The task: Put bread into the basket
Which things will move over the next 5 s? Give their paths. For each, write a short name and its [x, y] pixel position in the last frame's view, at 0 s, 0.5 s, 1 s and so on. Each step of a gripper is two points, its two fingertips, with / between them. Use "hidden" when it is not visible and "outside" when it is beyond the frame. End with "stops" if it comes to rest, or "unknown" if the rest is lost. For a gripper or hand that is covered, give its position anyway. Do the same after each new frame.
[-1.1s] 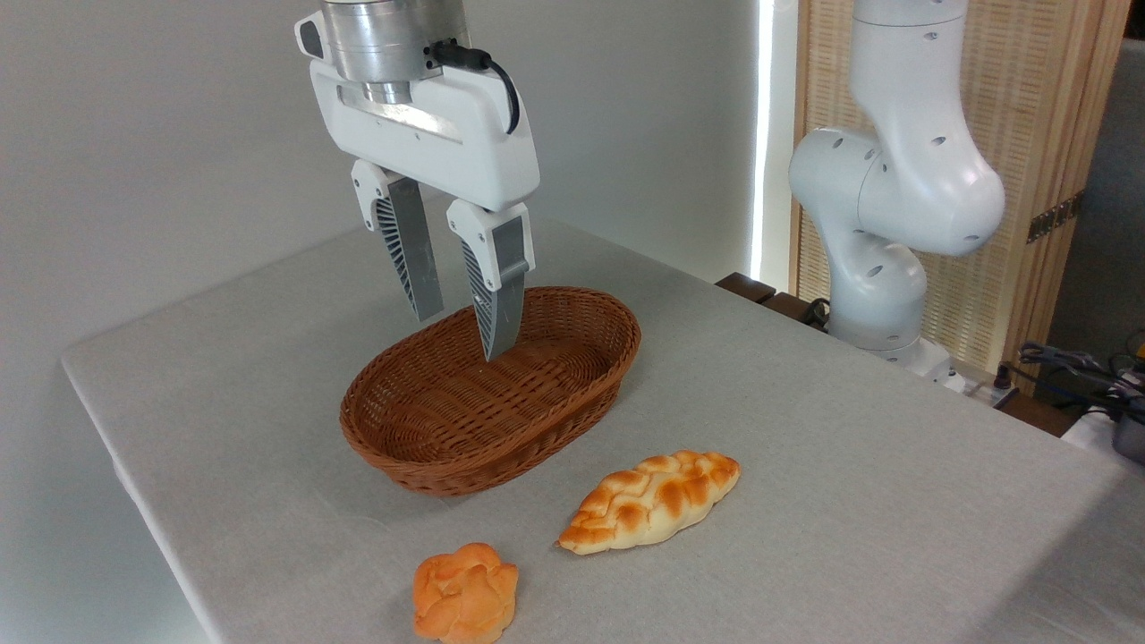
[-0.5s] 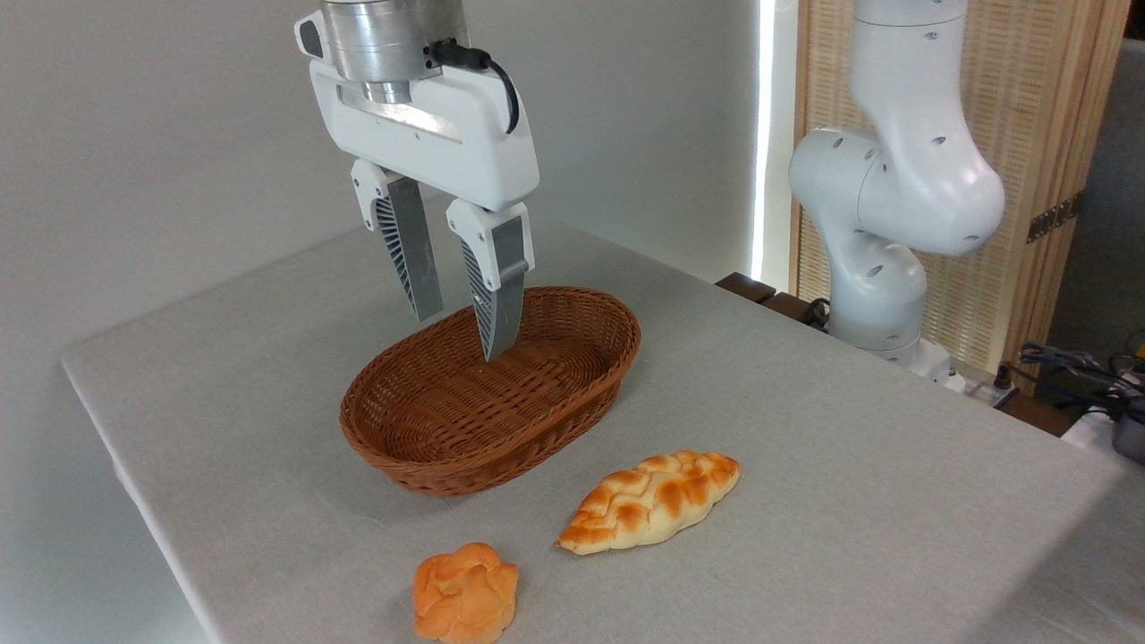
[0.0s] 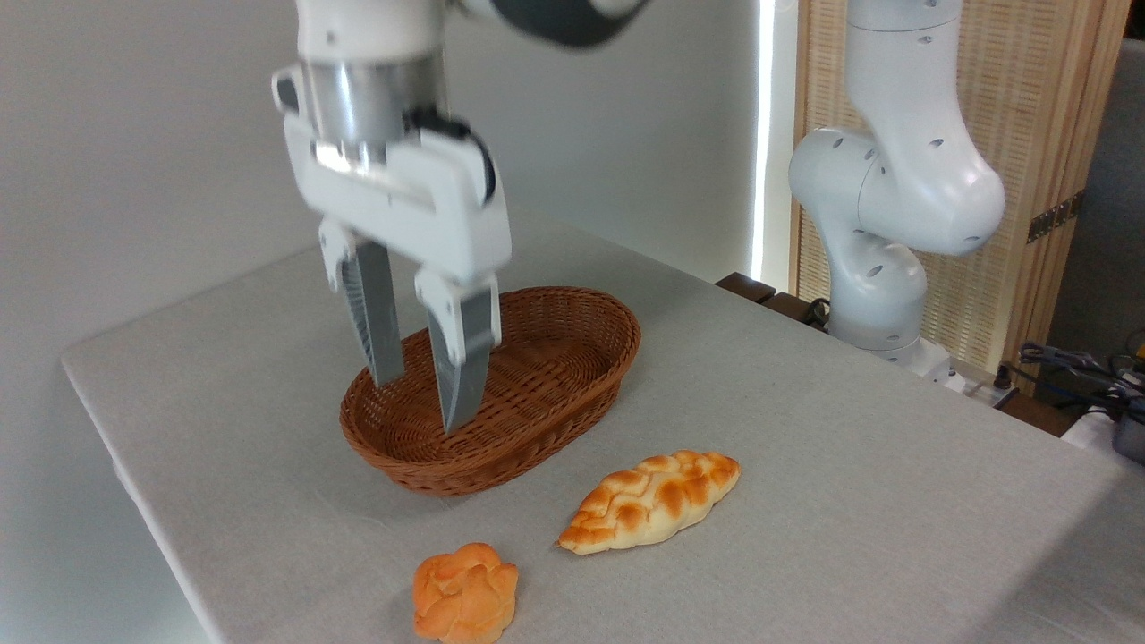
round orange bread roll: [465, 594] [465, 594] [460, 592] [452, 588] [443, 585] [436, 546] [428, 483] [420, 420] stops
white gripper with gray fingers: [388, 381]/[460, 426] [419, 496]/[491, 546] [430, 547]/[494, 593] [428, 556]/[480, 592] [427, 565]/[466, 591] [422, 533]/[454, 554] [417, 473]/[446, 494] [411, 413]/[437, 434] [398, 363]/[436, 398] [384, 290]/[433, 341] [404, 283]/[453, 334]

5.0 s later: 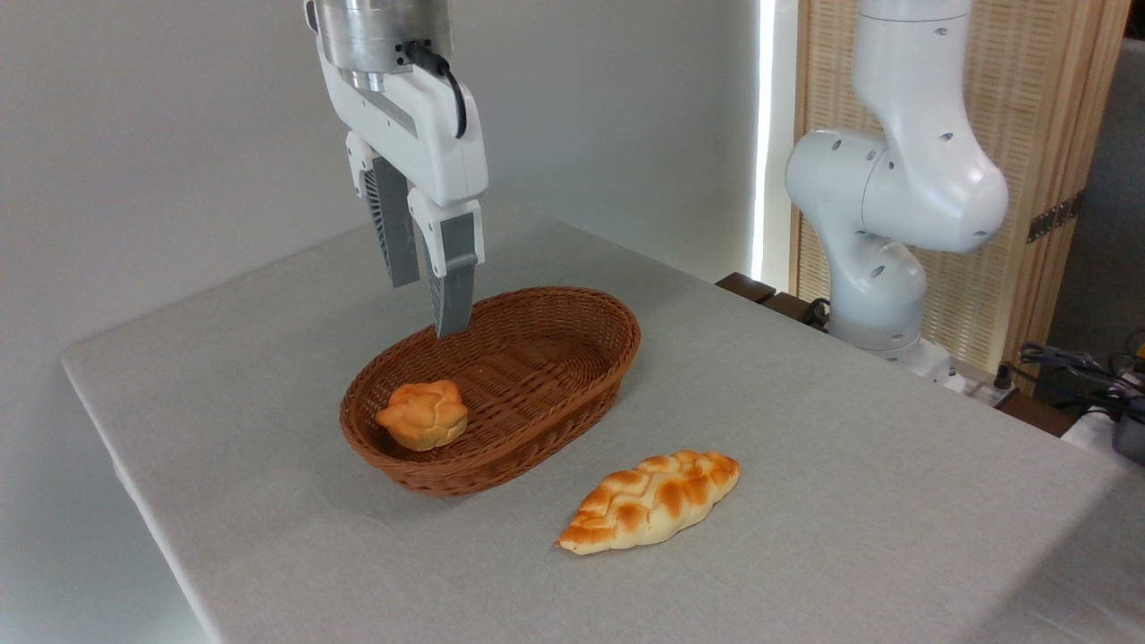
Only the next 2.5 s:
white gripper with gray fingers: [404, 283]/[453, 334] [403, 292]/[454, 340] [410, 299]/[460, 345] [409, 292]/[462, 338] [420, 279]/[480, 326] [424, 284]/[483, 329]

